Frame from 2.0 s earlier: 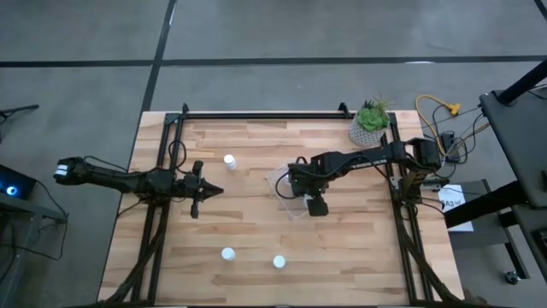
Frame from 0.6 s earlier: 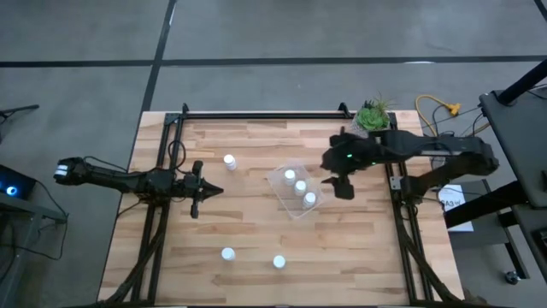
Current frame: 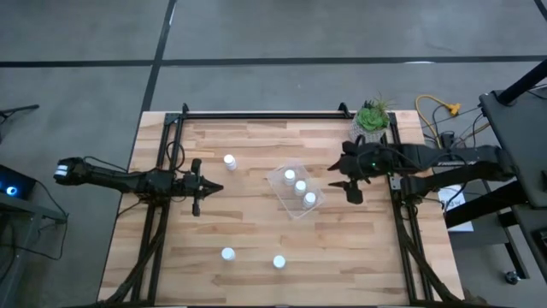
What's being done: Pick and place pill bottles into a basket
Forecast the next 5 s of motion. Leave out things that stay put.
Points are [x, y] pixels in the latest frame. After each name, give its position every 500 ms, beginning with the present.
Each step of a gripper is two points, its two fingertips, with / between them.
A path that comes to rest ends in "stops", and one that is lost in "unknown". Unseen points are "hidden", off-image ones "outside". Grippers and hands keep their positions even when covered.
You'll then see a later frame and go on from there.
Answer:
robot's left gripper: [223, 188]/[223, 188] [223, 179]/[223, 179] [224, 177]/[224, 180] [223, 163]/[227, 174] [225, 165]/[228, 177] [225, 166]/[228, 178] [225, 166]/[228, 177] [225, 166]/[228, 177] [226, 166]/[229, 178] [228, 162]/[232, 174] [233, 150]/[237, 161]
robot's right gripper: [328, 184]/[328, 171] [328, 186]/[328, 173] [328, 186]/[328, 174] [325, 182]/[325, 174] [333, 175]/[333, 175] [345, 173]/[345, 173] [348, 175]/[348, 175] [348, 174]/[348, 174] [346, 175]/[346, 175] [344, 179]/[344, 179] [344, 179]/[344, 179]

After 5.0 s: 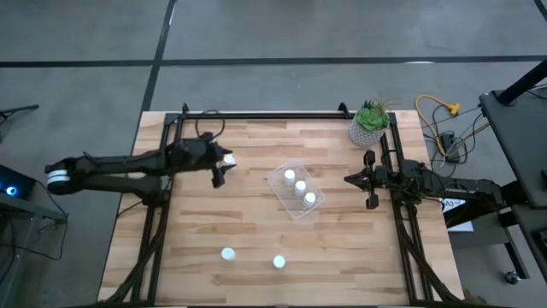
white pill bottle: [230, 162] [230, 162] [230, 162] [230, 162] [230, 162] [230, 162] [230, 163] [231, 163] [244, 165] [257, 167] [271, 174]
robot's left gripper: [233, 150]/[237, 161] [241, 142]/[244, 154] [236, 137]/[240, 154] [235, 148]/[237, 164] [233, 151]/[235, 166] [232, 153]/[234, 168] [232, 154]/[234, 166] [232, 157]/[233, 163] [239, 153]/[240, 160] [256, 155]/[255, 163] [272, 166]/[270, 173]

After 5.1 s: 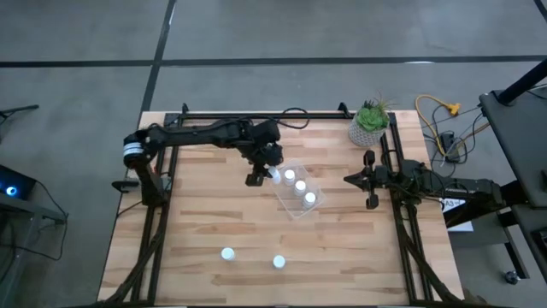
robot's left gripper: [275, 166]/[273, 173] [280, 171]/[277, 178] [282, 174]/[279, 180] [281, 176]/[279, 182] [281, 173]/[278, 181] [282, 170]/[278, 181] [277, 167]/[272, 180] [274, 185]/[269, 197] [270, 195]/[265, 208] [270, 197]/[265, 210] [270, 201]/[264, 214]

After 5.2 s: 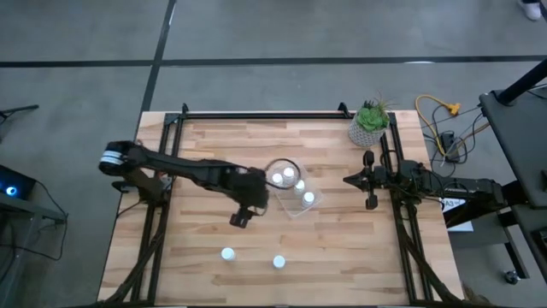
white pill bottle: [228, 254] [228, 254] [228, 254] [228, 254] hidden hidden hidden hidden hidden hidden [281, 187]
robot's left gripper: [266, 200]/[261, 213] [248, 220]/[244, 234] [242, 240]/[238, 254] [240, 244]/[235, 258] [237, 246]/[233, 260] [234, 249]/[231, 263] [233, 249]/[230, 263] [234, 249]/[231, 257] [249, 222]/[246, 230] [269, 187]/[266, 195] [278, 178]/[274, 186]

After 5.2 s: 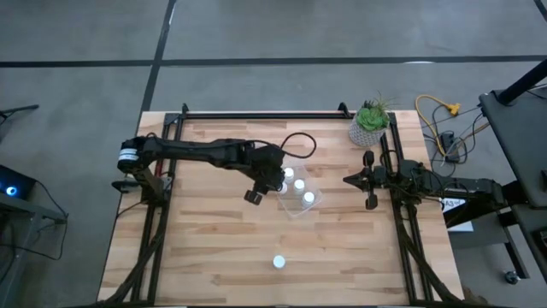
robot's left gripper: [280, 178]/[277, 185] [286, 173]/[282, 181] [286, 175]/[282, 183] [285, 175]/[282, 182] [287, 177]/[284, 184] [287, 182]/[284, 189] [287, 186]/[284, 192] [287, 184]/[283, 194] [289, 183]/[284, 194] [286, 184]/[281, 195] [289, 204]/[282, 216]

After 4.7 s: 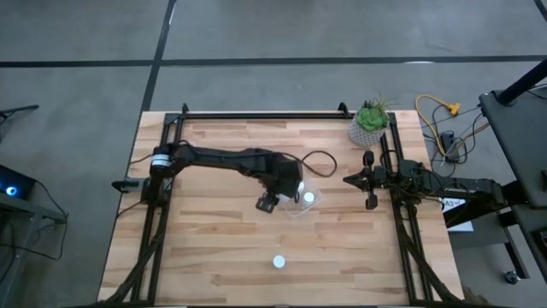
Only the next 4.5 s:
robot's left gripper: [285, 186]/[280, 197] [288, 219]/[280, 231] [290, 246]/[281, 259] [293, 254]/[284, 266] [287, 256]/[279, 268] [288, 256]/[280, 269] [285, 261]/[277, 273] [287, 259]/[280, 272] stops

